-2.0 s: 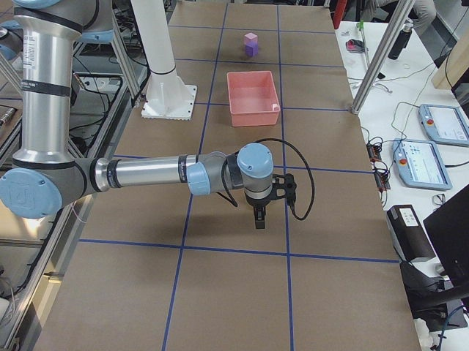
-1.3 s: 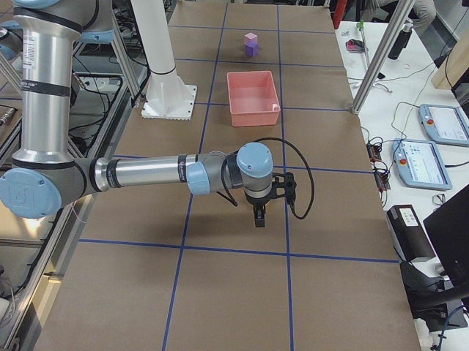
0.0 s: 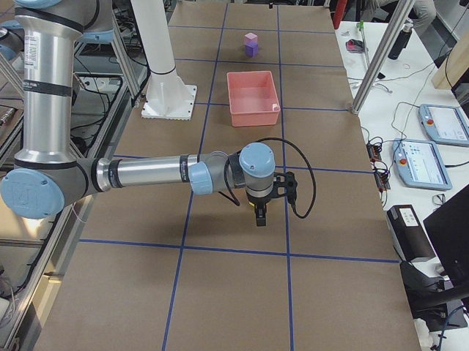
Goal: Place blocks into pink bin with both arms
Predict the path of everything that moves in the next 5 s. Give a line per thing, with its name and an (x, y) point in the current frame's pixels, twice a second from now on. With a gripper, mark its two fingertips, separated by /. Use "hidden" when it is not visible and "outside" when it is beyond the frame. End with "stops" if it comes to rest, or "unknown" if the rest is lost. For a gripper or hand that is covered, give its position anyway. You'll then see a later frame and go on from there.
pink block: (251, 40) (251, 40) (251, 40) (251, 40) (251, 40) (251, 40) (251, 40) (251, 40) (253, 37) (255, 32) (258, 37)
robot's left gripper: (266, 3)/(270, 9) (260, 10)/(267, 15) (255, 25)/(262, 30) (250, 29)/(257, 35) (248, 31)/(255, 37) (248, 32)/(255, 38) (247, 34)/(254, 40) (245, 36)/(251, 43) (245, 38)/(250, 42) (249, 31)/(254, 35) (263, 29)/(268, 33)
robot's right gripper: (260, 196)/(261, 220) (259, 197)/(261, 221) (260, 193)/(260, 218) (260, 191)/(260, 216) (260, 192)/(260, 216) (260, 192)/(260, 217) (260, 192)/(260, 217) (259, 192)/(259, 217) (259, 191)/(259, 216) (261, 188)/(261, 213) (262, 182)/(262, 207)

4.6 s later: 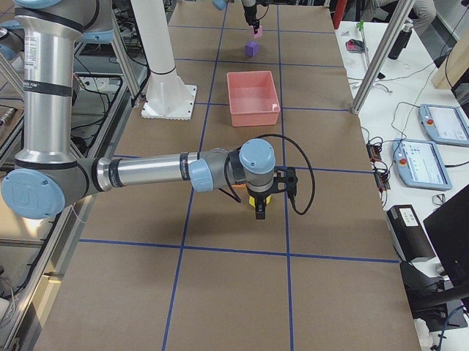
pink block: (256, 31) (259, 38) (262, 45) (264, 51) (262, 57) (261, 58) (261, 58) (259, 68) (257, 80) (255, 97) (255, 105)
orange block: (238, 177) (238, 177) (238, 177) (238, 177) (238, 177) (238, 177) (238, 177) (238, 176) (239, 175) (242, 169) (250, 149)
robot's left gripper: (251, 30)/(255, 34) (266, 29)/(271, 33) (270, 34)/(276, 38) (258, 51)/(265, 55) (255, 56)/(261, 61) (255, 57)/(261, 62) (255, 58)/(261, 62) (253, 63)/(259, 68) (251, 73)/(257, 78) (249, 68)/(258, 75) (250, 47)/(256, 56)
robot's right gripper: (261, 188)/(261, 213) (262, 179)/(262, 204) (263, 162)/(261, 183) (256, 154)/(254, 172) (247, 159)/(246, 176) (243, 165)/(243, 182) (240, 166)/(240, 182) (239, 167)/(239, 183) (239, 167)/(239, 182) (242, 166)/(242, 177) (252, 144)/(252, 156)

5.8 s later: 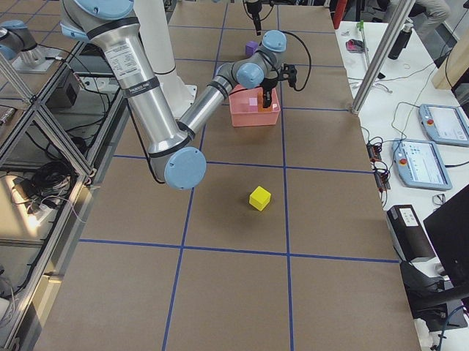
orange block: (265, 102) (260, 91) (256, 81) (254, 79) (253, 77) (251, 75) (251, 77) (251, 78) (251, 81) (251, 86) (251, 91)
robot's left gripper: (255, 26)/(258, 36) (251, 23)/(255, 32) (253, 26)/(261, 34) (253, 31)/(262, 37) (250, 38)/(260, 44) (248, 39)/(258, 46) (246, 39)/(256, 46) (245, 41)/(255, 47) (244, 44)/(254, 50) stops
robot's right gripper: (264, 96)/(265, 107) (258, 82)/(259, 92) (254, 74)/(256, 83) (252, 71)/(254, 80) (251, 71)/(253, 79) (251, 72)/(253, 80) (251, 72)/(252, 80) (250, 73)/(252, 81) (250, 75)/(252, 82) (248, 76)/(250, 84) (248, 71)/(250, 83)

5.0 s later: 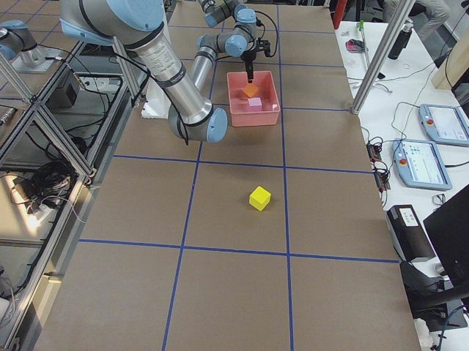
purple block: hidden hidden hidden hidden (250, 59) (247, 70) (243, 81) (241, 89) stops
robot's left gripper: (246, 47)/(253, 51) (249, 42)/(255, 45) (258, 28)/(265, 32) (255, 35)/(261, 40) (245, 56)/(250, 62) (240, 66)/(243, 73) (241, 71)/(244, 79) (240, 68)/(244, 79) (241, 68)/(245, 79) stops
robot's right gripper: (248, 72)/(250, 83) (249, 68)/(251, 80) (261, 77)/(261, 90) (276, 101)/(279, 114) (278, 125)/(286, 139) (274, 149)/(286, 163) (267, 163)/(279, 178) (259, 174)/(272, 188) (258, 186)/(272, 200) (257, 188)/(272, 203) (255, 188)/(269, 203)

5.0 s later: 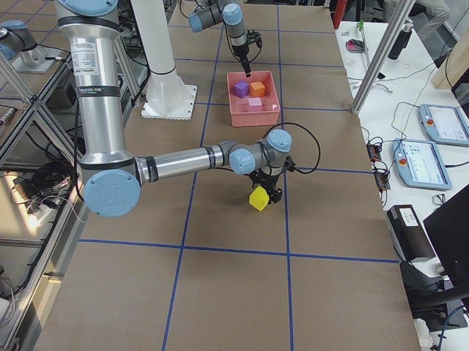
yellow block: (259, 198) (261, 191) (263, 185) (265, 177) (269, 133) (271, 97) (261, 93) (251, 89) (243, 93) (237, 104) (237, 104)
robot's left gripper: (243, 66)/(247, 77) (244, 66)/(247, 77) (244, 66)/(247, 77) (247, 55)/(249, 65) (257, 38)/(257, 49) (267, 24)/(265, 35) (274, 6)/(269, 17) (275, 2)/(270, 12) (274, 2)/(270, 12) outside/(272, 10) outside/(273, 1)
robot's right gripper: (255, 188)/(269, 203) (250, 191)/(265, 206) (251, 191)/(262, 203) (261, 171)/(268, 182) (277, 122)/(282, 134) (267, 88)/(268, 98) (250, 81)/(251, 89) (244, 79)/(245, 87) (246, 75)/(247, 87) (268, 94)/(270, 108) (276, 139)/(284, 156)

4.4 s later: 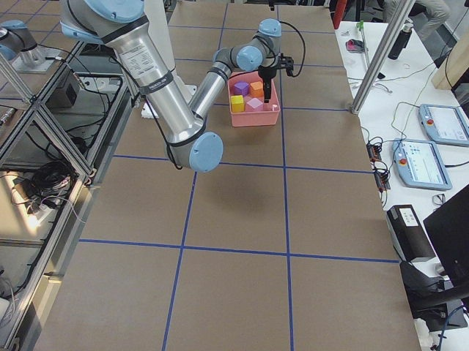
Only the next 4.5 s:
robot's left gripper: (275, 0)/(272, 10) outside/(273, 2) outside outside outside stops
robot's right gripper: (265, 89)/(266, 103) (276, 132)/(284, 149) (266, 184)/(273, 207) (268, 204)/(270, 228) (268, 211)/(271, 237) (257, 227)/(259, 254) (257, 229)/(258, 256) (262, 229)/(263, 256) stops

